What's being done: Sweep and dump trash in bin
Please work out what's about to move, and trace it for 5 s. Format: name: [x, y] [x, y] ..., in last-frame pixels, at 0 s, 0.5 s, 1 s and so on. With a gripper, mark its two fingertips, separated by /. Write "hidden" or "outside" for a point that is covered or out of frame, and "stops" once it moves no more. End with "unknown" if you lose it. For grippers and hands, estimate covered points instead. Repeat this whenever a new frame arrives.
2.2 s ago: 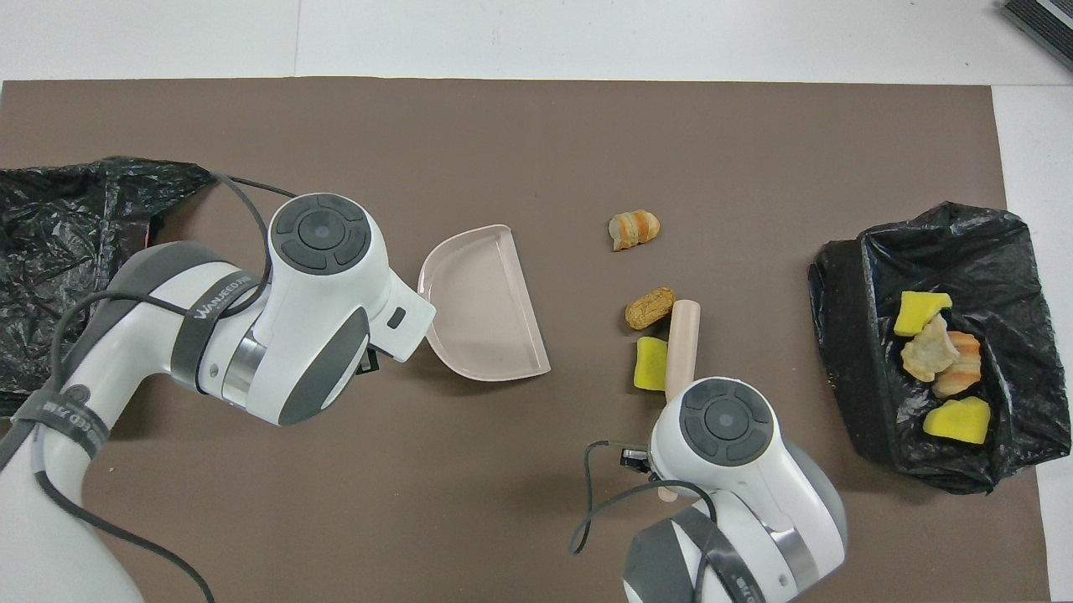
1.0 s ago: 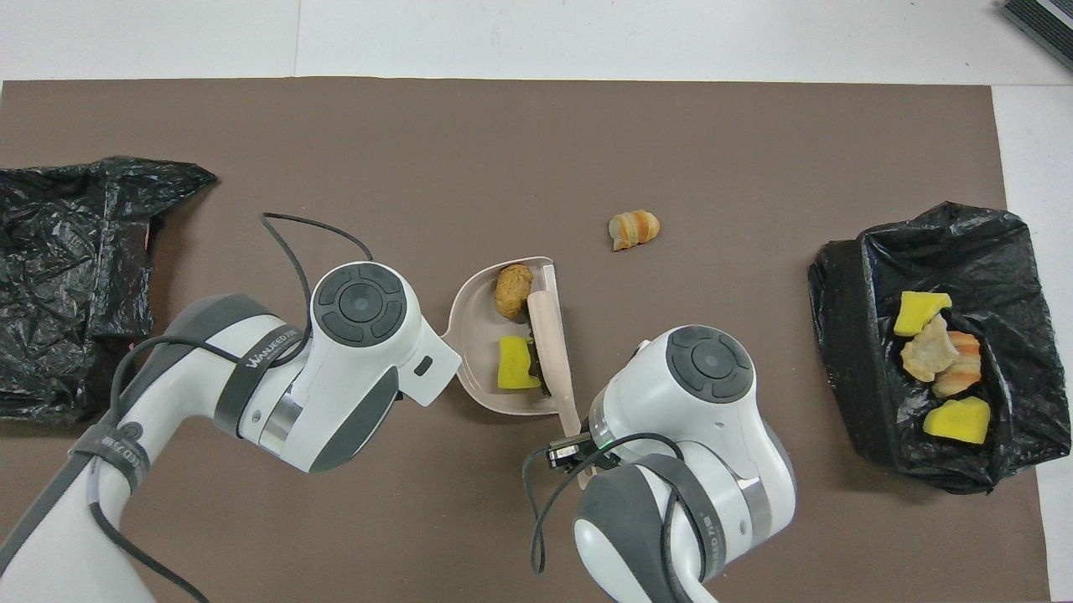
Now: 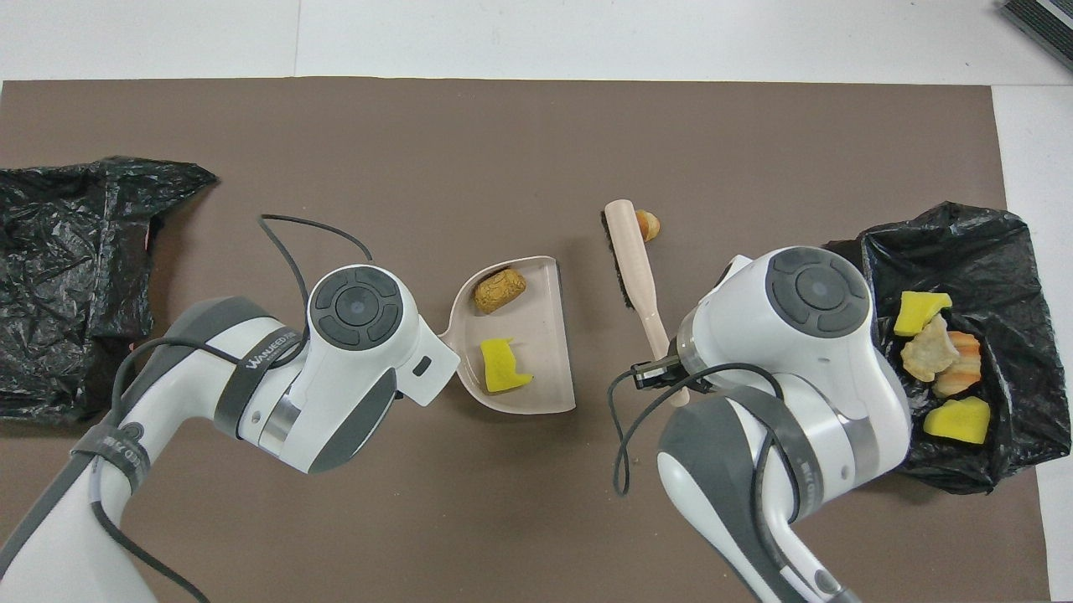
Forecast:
beige dustpan: [495, 338] [495, 334] [495, 326] [496, 323] [496, 323] [495, 322] [495, 320] [466, 308] [360, 275] [209, 267] [134, 263]
beige hand brush: [644, 298] [687, 255] [697, 244] [655, 265] [618, 286] [593, 306] [585, 311] [622, 298] [584, 373] [556, 462] [560, 488]
brown nugget: [500, 290] [496, 286] [488, 278] [485, 278] [483, 278] [480, 278] [470, 293] [444, 281] [345, 245] [208, 232] [134, 228]
yellow sponge piece: [503, 365] [504, 361] [506, 352] [508, 348] [507, 348] [506, 347] [506, 345] [476, 335] [369, 308] [224, 302] [151, 300]
orange-striped bread piece: [634, 228] [634, 228] [632, 228] [609, 232] [563, 246] [524, 269] [508, 291] [482, 284] [388, 253] [253, 245] [181, 241]
robot's left gripper: [392, 359]/[390, 338] [394, 360]/[389, 340] [400, 369]/[392, 349] [401, 370]/[393, 351] [400, 371]/[392, 351] [399, 368]/[391, 349] [399, 365]/[391, 345] [348, 339]/[342, 319] [236, 301]/[234, 279] [80, 287]/[81, 263] outside
robot's right gripper: [674, 377]/[656, 381] [745, 308]/[727, 314] [726, 305]/[709, 309] [679, 325]/[662, 330] [632, 352]/[616, 357] [630, 370]/[615, 376] [632, 376]/[618, 382] [673, 379]/[656, 384] [603, 459]/[583, 461] [569, 557]/[548, 558] [571, 586]/[551, 588]

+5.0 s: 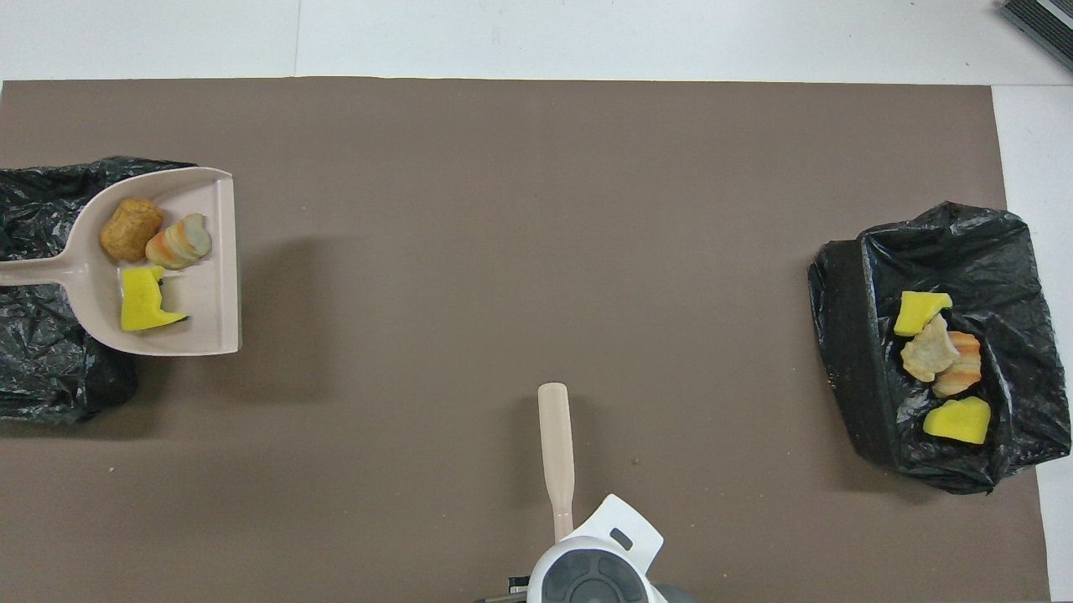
beige dustpan: [131, 263] [39, 263] [2, 264] [2, 259] hidden hidden [10, 251] [43, 234] [138, 234] [214, 227] [340, 235]
beige hand brush: [560, 489] [537, 500] [528, 504] [531, 504] stops
brown nugget: [131, 228] hidden hidden [59, 211] [59, 211] [59, 211] [59, 211] hidden hidden [59, 211] hidden
yellow sponge piece: [148, 300] [44, 309] [2, 314] hidden [7, 298] [7, 298] hidden [7, 298] hidden hidden hidden
orange-striped bread piece: [178, 241] [68, 239] [23, 239] [60, 237] [82, 236] [82, 236] [82, 236] hidden hidden hidden hidden
robot's left gripper: outside outside outside outside outside outside outside outside [65, 332]/[40, 318] [230, 335]/[205, 324] [417, 342]/[394, 337]
robot's right gripper: [570, 587]/[550, 588] [545, 596]/[526, 598] [544, 595]/[525, 597] [545, 596]/[526, 597] [548, 596]/[523, 596] [557, 581]/[510, 580] [590, 490]/[527, 475] [656, 403]/[590, 381] [756, 301]/[682, 281] [860, 272]/[773, 255] [927, 261]/[833, 253]

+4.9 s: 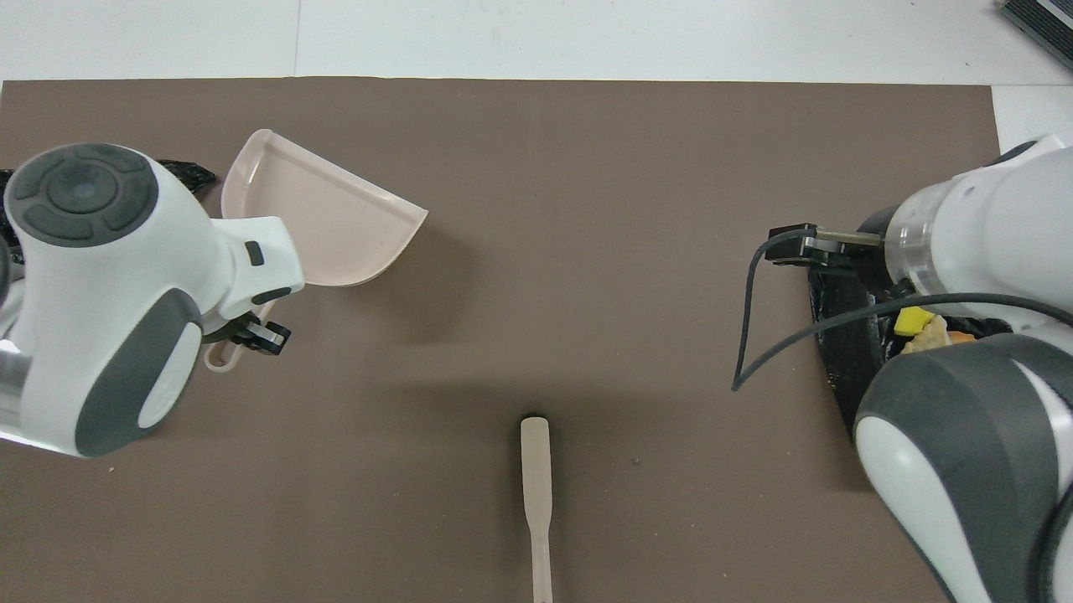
beige dustpan: [303, 230] [442, 251] [536, 271] [527, 282] stops
robot's left gripper: [363, 341]/[338, 333] [508, 353]/[487, 350] [533, 371]/[512, 368] [535, 368]/[506, 368] [489, 315]/[426, 327] [398, 232]/[336, 258] [294, 205]/[225, 225] [197, 207]/[121, 215] [150, 230]/[71, 228] [123, 247]/[36, 241] [102, 276]/[11, 269]
robot's right gripper: [915, 265]/[821, 254] [947, 252]/[850, 246] [938, 245]/[843, 240] [946, 241]/[853, 241] [943, 252]/[849, 253] [961, 272]/[866, 271] [958, 284]/[862, 283] [974, 285]/[877, 283] [985, 285]/[888, 281] stops

